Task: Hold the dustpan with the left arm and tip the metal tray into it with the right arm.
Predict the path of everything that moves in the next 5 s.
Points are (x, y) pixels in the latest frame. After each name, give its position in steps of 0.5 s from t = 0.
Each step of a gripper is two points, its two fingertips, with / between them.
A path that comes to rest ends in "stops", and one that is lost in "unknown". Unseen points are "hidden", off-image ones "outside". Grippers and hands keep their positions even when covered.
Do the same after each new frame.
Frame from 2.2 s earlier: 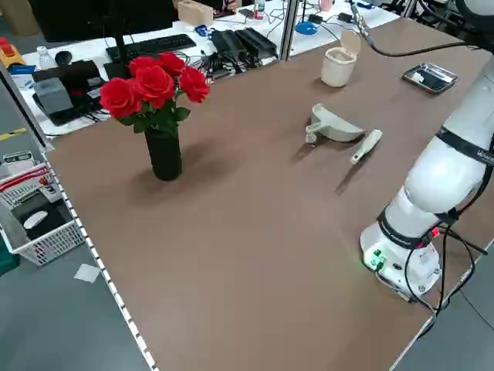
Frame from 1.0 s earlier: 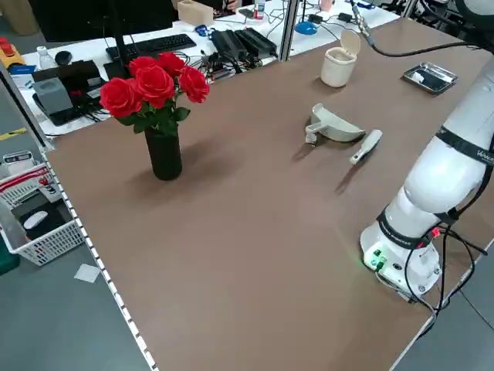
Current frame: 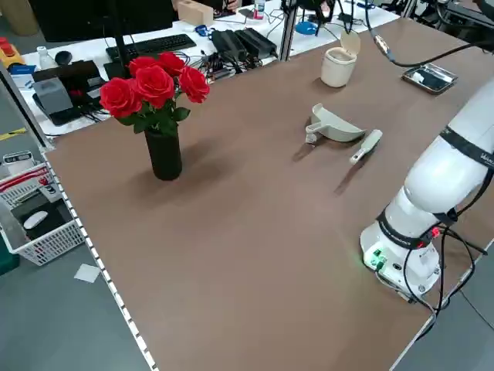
pale green dustpan: (334, 126) (334, 126) (334, 126) (334, 126) (334, 126) (334, 126) (334, 123) (333, 118) (342, 111) (358, 103) (374, 95)
shiny metal tray: (430, 78) (430, 78) (430, 78) (430, 78) (430, 78) (430, 78) (429, 77) (427, 76) (424, 71) (420, 64) (416, 57)
robot's left gripper: (316, 34)/(288, 26) (323, 71)/(300, 62) (325, 104)/(305, 95) (325, 122)/(307, 113) (320, 133)/(304, 123) (318, 136)/(305, 128) (314, 134)/(307, 130) (311, 129)/(305, 125) (327, 111)/(320, 107) (350, 101)/(343, 98) (362, 100)/(356, 97)
robot's right gripper: outside/(474, 1) (464, 29)/(458, 31) (455, 48)/(448, 50) (446, 58)/(440, 60) (441, 68)/(436, 70) (438, 71)/(436, 71) (437, 71)/(437, 71) (436, 70)/(436, 70) (434, 60)/(434, 60) (434, 47)/(433, 46) (430, 35)/(429, 35)

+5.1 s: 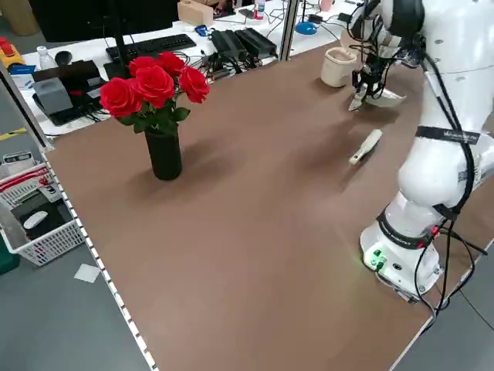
pale green dustpan: (377, 94) (376, 99) (376, 102) (376, 103) (375, 103) (375, 103) (375, 103) (375, 103) (375, 100) (377, 92) (379, 85)
shiny metal tray: (415, 56) (411, 66) (408, 71) (406, 72) (406, 71) (405, 71) (403, 70) (401, 67) (400, 61) (401, 50) (402, 39)
robot's right gripper: (429, 33)/(429, 33) (427, 34)/(426, 34) (436, 26)/(435, 27) (433, 30)/(432, 30) (429, 27)/(428, 28) (434, 21)/(433, 22) (432, 19)/(431, 20) (423, 21)/(422, 22) (424, 19)/(423, 20) (422, 7)/(421, 8) outside

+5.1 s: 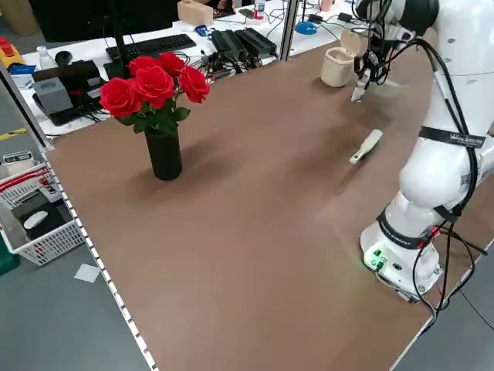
pale green dustpan: (380, 83) (364, 62) (347, 41) (336, 36) (325, 35) (326, 30) (328, 25) (329, 22) (329, 22) (330, 22) (335, 23)
shiny metal tray: (402, 37) (406, 28) (410, 18) (418, 34) (427, 56) (426, 62) (426, 69) (425, 74) stops
robot's left gripper: (365, 88)/(358, 85) (353, 66)/(345, 63) (339, 44)/(331, 41) (325, 34)/(317, 30) (320, 32)/(313, 27) (324, 17)/(317, 12) (325, 17)/(319, 11) (329, 16)/(324, 9) (332, 14)/(328, 6) (328, 13)/(325, 4) (339, 10)/(337, 1)
robot's right gripper: outside outside outside (446, 24)/(445, 24) (445, 42)/(445, 42) (440, 53)/(440, 53) (438, 61)/(438, 61) (438, 64)/(438, 64) (438, 64)/(437, 64) (441, 49)/(437, 48) (448, 27)/(442, 25)

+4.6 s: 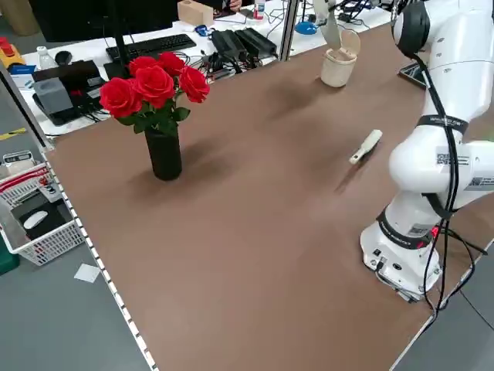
pale green dustpan: (330, 22) (337, 23) (340, 22) (342, 21) (340, 22) (339, 27) (343, 49) (338, 81) (334, 104) (333, 111) (331, 119)
robot's left gripper: (328, 10)/(325, 2) (341, 9)/(339, 0) (340, 4)/outside (348, 7)/outside (341, 6)/outside (328, 18)/(322, 12) (324, 48)/(318, 42) (315, 85)/(309, 81) (310, 110)/(304, 106) (311, 119)/(305, 115) (311, 127)/(304, 123)
robot's right gripper: (442, 43)/(438, 42) (449, 21)/(443, 20) outside outside outside outside outside stops

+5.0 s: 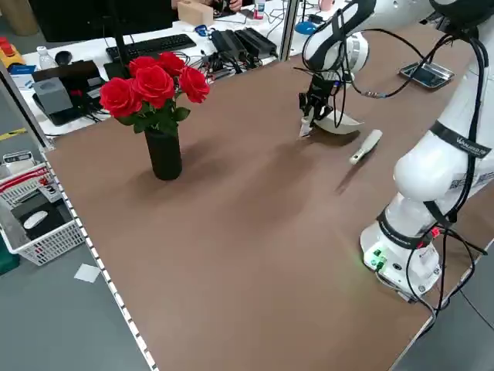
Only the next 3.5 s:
robot's left gripper: (311, 127)/(304, 123) (311, 129)/(304, 125) (316, 132)/(301, 124) (323, 113)/(301, 104) (310, 88)/(286, 86) (311, 15)/(287, 18) outside outside

